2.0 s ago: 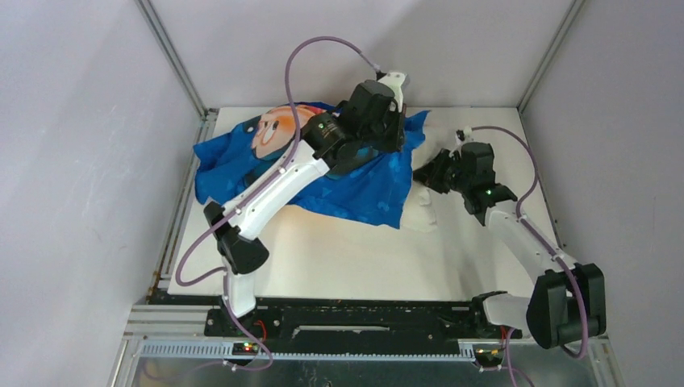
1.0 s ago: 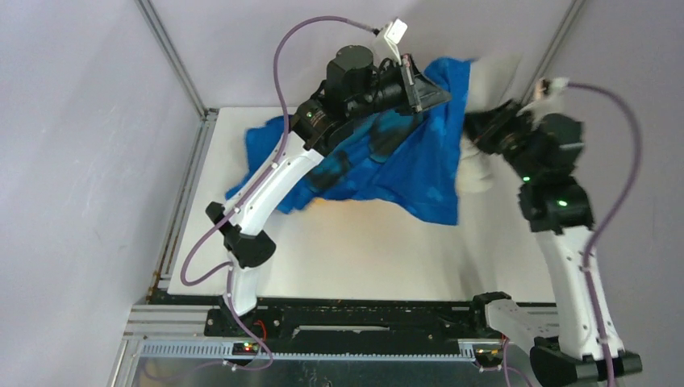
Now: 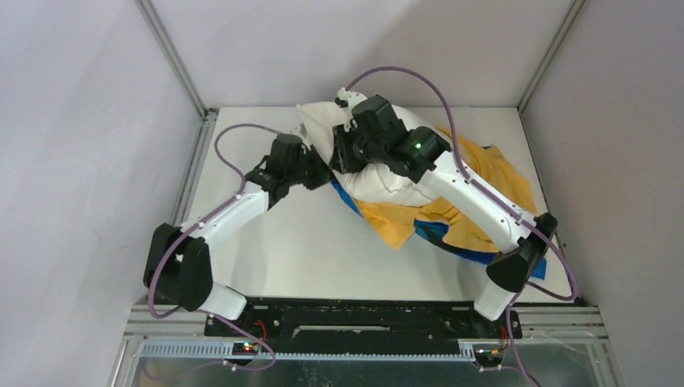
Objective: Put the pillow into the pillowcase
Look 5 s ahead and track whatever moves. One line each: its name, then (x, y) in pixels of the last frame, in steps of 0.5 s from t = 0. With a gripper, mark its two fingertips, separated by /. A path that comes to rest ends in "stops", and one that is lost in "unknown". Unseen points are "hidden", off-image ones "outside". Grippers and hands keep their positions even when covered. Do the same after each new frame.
white pillow: (390, 166) (395, 182) (395, 182) (399, 149) (402, 115) (405, 86) (425, 76) (452, 65) (451, 59) (436, 58) (416, 56)
blue and yellow pillowcase: (454, 203) (460, 212) (457, 212) (430, 195) (402, 178) (378, 158) (402, 149) (404, 153) (388, 134) (390, 130) (390, 137)
robot's left gripper: (339, 176)/(339, 176) (335, 204)/(335, 204) (336, 202)/(336, 202) (336, 202)/(336, 202) (338, 168)/(338, 168) outside outside outside outside outside outside
robot's right gripper: (332, 163)/(338, 161) (402, 134)/(422, 132) (433, 153)/(449, 152) (442, 147)/(444, 147) (423, 120)/(423, 120) (463, 73)/(463, 73) (511, 58)/(511, 58) (499, 60)/(499, 60) (500, 60)/(500, 60) (501, 59)/(501, 59) (489, 46)/(489, 46)

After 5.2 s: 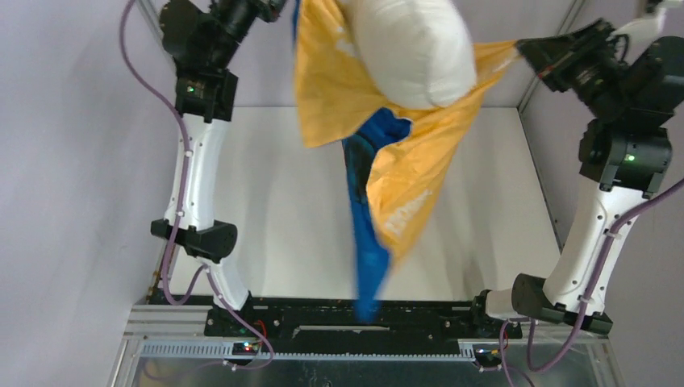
white pillow: (408, 56) (449, 59) (410, 64) (429, 80) (413, 66) (372, 121) (404, 179) (412, 195) (415, 192) stops
blue and yellow pillowcase: (390, 139) (432, 118) (396, 144) (433, 142) (419, 130) (408, 172) (441, 197) (444, 205) (444, 200) stops
robot's left gripper: outside outside outside outside outside (316, 91)/(316, 91) (324, 177)/(324, 177) (297, 184)/(313, 174) (315, 213)/(334, 207) (335, 210)/(335, 210) (336, 206)/(336, 206)
robot's right gripper: (523, 40)/(523, 40) (551, 9)/(551, 9) (507, 28)/(507, 28) (468, 42)/(468, 42) (492, 20)/(492, 20) (410, 61)/(410, 61) (360, 112)/(360, 112) (362, 161)/(372, 160) (367, 239)/(376, 234) (360, 264)/(374, 256) (363, 257)/(373, 252)

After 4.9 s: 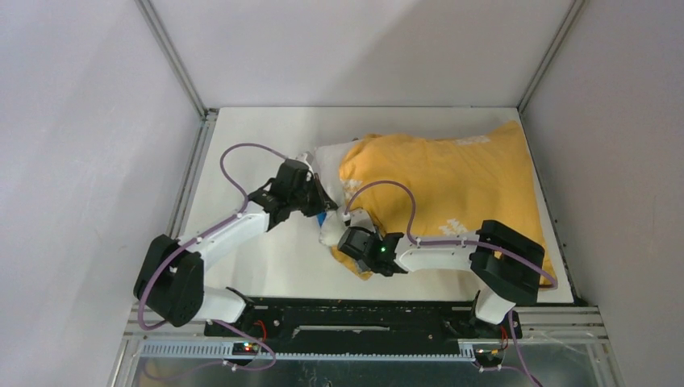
white pillow: (415, 191) (425, 189) (430, 190) (440, 204) (441, 206) (444, 210) (444, 210) (445, 210) (445, 210) (443, 203) (445, 195)
blue and yellow pillowcase: (444, 198) (447, 197) (450, 198) (455, 207) (457, 209) (457, 211) (457, 211) (457, 211) (457, 211) (454, 204) (454, 199)
robot's left gripper: (336, 207)/(336, 207) (346, 185)/(346, 185) (352, 204)/(352, 204) (364, 237)/(368, 236) (323, 205)/(340, 198) (340, 202)/(354, 195) (354, 199)/(354, 199) (355, 199)/(355, 199) (355, 199)/(355, 199) (358, 192)/(358, 192) (359, 179)/(359, 179)
robot's right gripper: (362, 260)/(375, 253) (333, 274)/(333, 274) (327, 287)/(339, 273) (354, 169)/(376, 163) (373, 195)/(382, 191) (372, 207)/(381, 203) (359, 174)/(380, 162) (368, 176)/(386, 163) (373, 171)/(384, 163) (349, 153)/(349, 153) (341, 144)/(358, 140)

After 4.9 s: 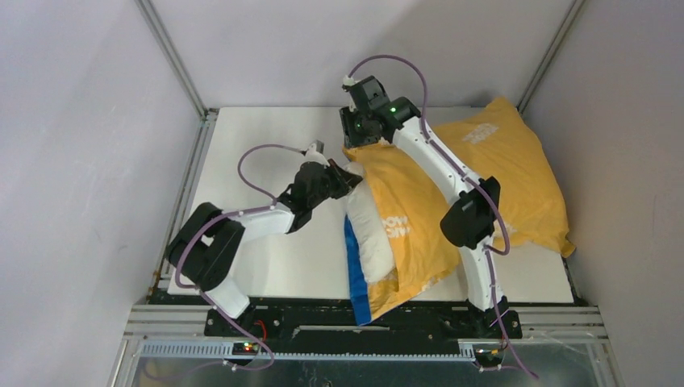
robot's left gripper: (361, 178)/(361, 178) (358, 179)/(358, 179) (329, 180)/(345, 168) (284, 216)/(301, 198) (296, 214)/(311, 201) (339, 200)/(357, 193) (348, 205)/(359, 202) (367, 208)/(374, 206) (380, 210)/(389, 208) (378, 209)/(387, 206) (384, 206)/(384, 206)
robot's right gripper: (345, 146)/(356, 144) (352, 165)/(374, 155) (345, 211)/(364, 193) (344, 218)/(360, 197) (364, 187)/(365, 187) (372, 175)/(372, 174) (381, 176)/(382, 176) stops

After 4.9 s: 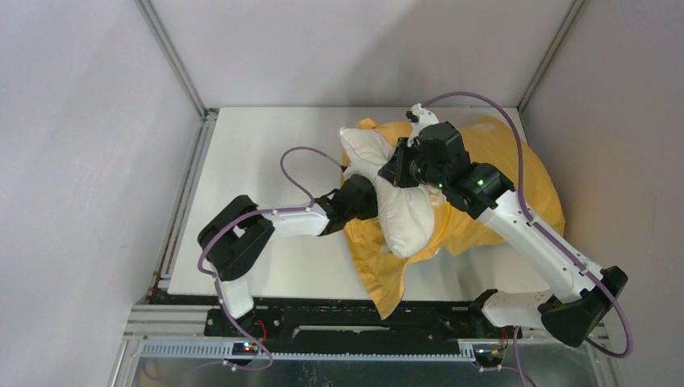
blue and yellow pillowcase: (446, 198) (448, 201) (449, 203) (449, 203) (449, 203) (441, 201) (432, 199) stops
robot's left gripper: (384, 206)/(384, 206) (340, 219)/(340, 219) (331, 230)/(332, 230) (337, 201)/(347, 200) (344, 211)/(359, 212) (319, 181)/(319, 181) (320, 180)/(320, 180) (337, 205)/(337, 205) (329, 187)/(329, 187) (324, 185)/(324, 185) (321, 187)/(322, 186)
robot's right gripper: (382, 172)/(382, 171) (381, 181)/(382, 181) (371, 199)/(371, 199) (370, 197)/(370, 197) (370, 196)/(370, 196) (370, 210)/(371, 210) (360, 207)/(361, 207) (362, 184)/(363, 184) (334, 207)/(355, 194) (351, 241)/(370, 219) (367, 219)/(368, 219)

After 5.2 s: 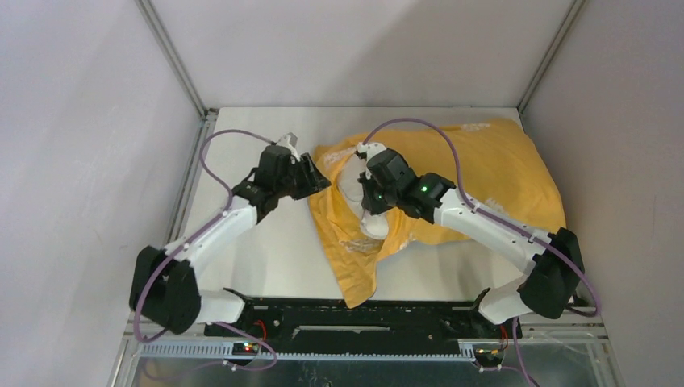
white pillow: (437, 185) (434, 186) (433, 186) (433, 186) (431, 188) (426, 190) (423, 190) stops
blue and yellow pillowcase: (432, 193) (426, 193) (424, 193) (423, 193) (423, 195) (423, 196) (422, 197) (418, 197) stops
robot's left gripper: (318, 188)/(329, 183) (333, 214)/(340, 208) (340, 213)/(348, 207) (344, 205)/(351, 199) (340, 203)/(340, 203) (325, 215)/(325, 215) (322, 210)/(322, 210) (321, 189)/(321, 189) (323, 190)/(324, 190) (301, 196)/(315, 191) (309, 199)/(324, 194)
robot's right gripper: (365, 204)/(365, 204) (355, 201)/(356, 201) (353, 199)/(354, 198) (352, 196)/(352, 196) (355, 192)/(356, 192) (345, 195)/(345, 195) (325, 200)/(343, 196) (336, 186)/(346, 184) (333, 194)/(351, 189) (330, 181)/(345, 175) (341, 196)/(350, 191)

